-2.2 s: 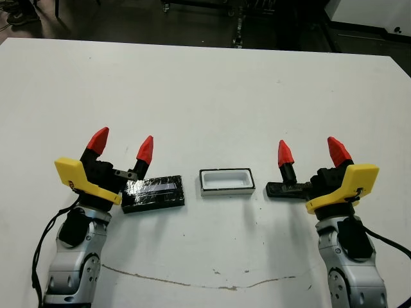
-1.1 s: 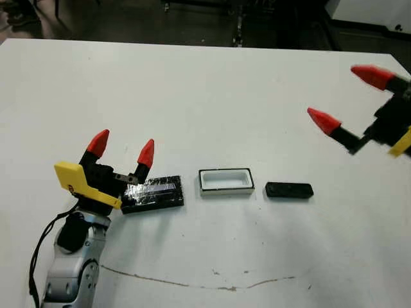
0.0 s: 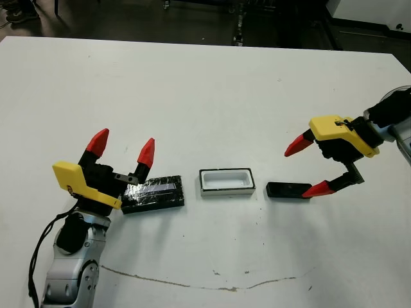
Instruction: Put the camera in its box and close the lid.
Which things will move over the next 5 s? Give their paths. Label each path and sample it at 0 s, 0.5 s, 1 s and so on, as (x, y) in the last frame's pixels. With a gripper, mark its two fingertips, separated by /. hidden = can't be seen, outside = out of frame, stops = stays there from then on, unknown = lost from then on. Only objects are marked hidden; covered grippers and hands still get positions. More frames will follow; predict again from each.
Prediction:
small black camera: (290, 191) (290, 191) (290, 191) (290, 191) (289, 187) (286, 177) (283, 167) (258, 165) (229, 168) (225, 170) (227, 171)
right gripper: (302, 196)/(285, 155) (301, 205)/(284, 165) (299, 211)/(282, 172) (295, 211)/(282, 177) (289, 202)/(282, 177) (285, 189)/(280, 167) (281, 176)/(279, 158) (255, 174)/(255, 157) (226, 177)/(225, 161) (222, 179)/(222, 163) (224, 180)/(224, 164)

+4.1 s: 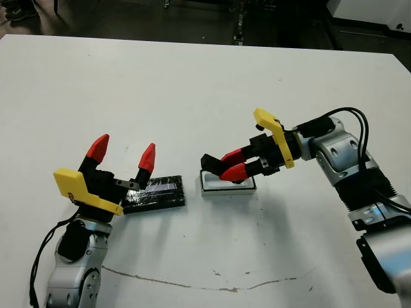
small black camera: (223, 169) (225, 170) (227, 171) (229, 173) (229, 175) (228, 178) stops
left gripper: (108, 134)/(153, 143) (108, 135)/(154, 144) (108, 135)/(154, 145) (108, 136)/(154, 146) (108, 136)/(154, 145) (108, 136)/(154, 145) (109, 136)/(155, 146) (110, 137)/(156, 147) (111, 137)/(157, 147) (108, 136)/(155, 146) (109, 121)/(151, 145)
right gripper: (220, 178)/(220, 162) (222, 179)/(222, 163) (224, 181)/(224, 164) (227, 182)/(227, 166) (228, 185)/(227, 168) (230, 189)/(228, 170) (232, 196)/(227, 171) (238, 201)/(230, 166) (245, 191)/(238, 152) (254, 142)/(267, 111) (285, 146)/(298, 129)

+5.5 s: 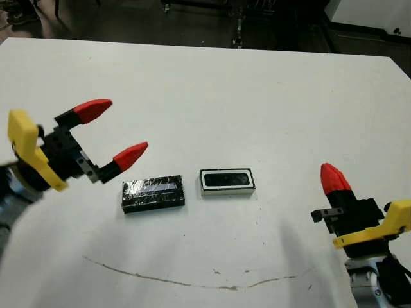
glossy black box lid: (153, 194) (153, 194) (153, 194) (153, 194) (153, 194) (153, 194) (153, 194) (153, 194) (153, 196) (153, 196) (163, 176)
left gripper: (112, 102)/(148, 143) (146, 124)/(152, 169) (164, 144)/(166, 188) (164, 156)/(166, 201) (159, 162)/(160, 205) (156, 166)/(157, 208) (154, 168)/(155, 209) (156, 169)/(155, 208) (153, 181)/(151, 209) (153, 181)/(151, 210) (160, 161)/(164, 189)

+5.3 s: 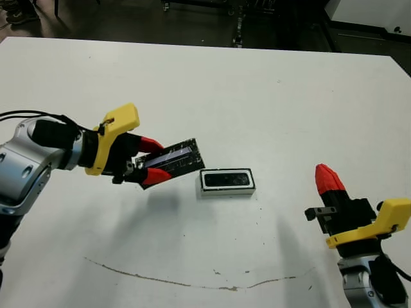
glossy black box lid: (170, 164) (186, 165) (194, 171) (199, 174) (203, 175) (207, 176) (211, 178) (214, 179) (218, 180) (231, 180) (232, 180)
left gripper: (164, 150)/(172, 176) (180, 152)/(188, 177) (188, 158)/(197, 182) (192, 162)/(201, 186) (197, 163)/(205, 187) (202, 164)/(209, 188) (206, 165)/(212, 189) (210, 166)/(215, 191) (214, 167)/(218, 192) (226, 166)/(230, 191) (230, 166)/(232, 193)

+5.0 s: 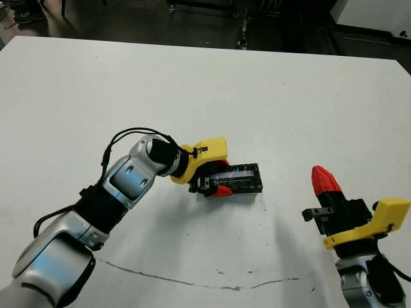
left gripper: (230, 166)/(232, 193) (232, 167)/(236, 194) (229, 168)/(235, 196) (230, 163)/(238, 203) (213, 155)/(224, 199) (183, 146)/(196, 186) (152, 137)/(168, 173) (173, 147)/(184, 172) (206, 161)/(212, 175) (233, 173)/(234, 178) (234, 176)/(235, 180)

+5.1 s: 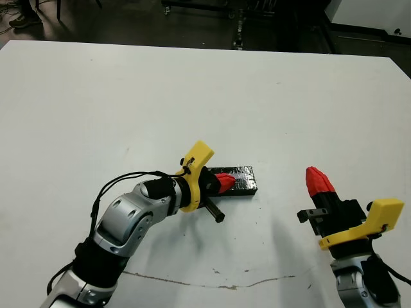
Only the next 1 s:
left gripper: (234, 177)/(236, 181) (166, 129)/(169, 132) (125, 100)/(129, 102)
right gripper: (308, 168)/(312, 166) (315, 157)/(320, 155) (320, 150)/(324, 148)

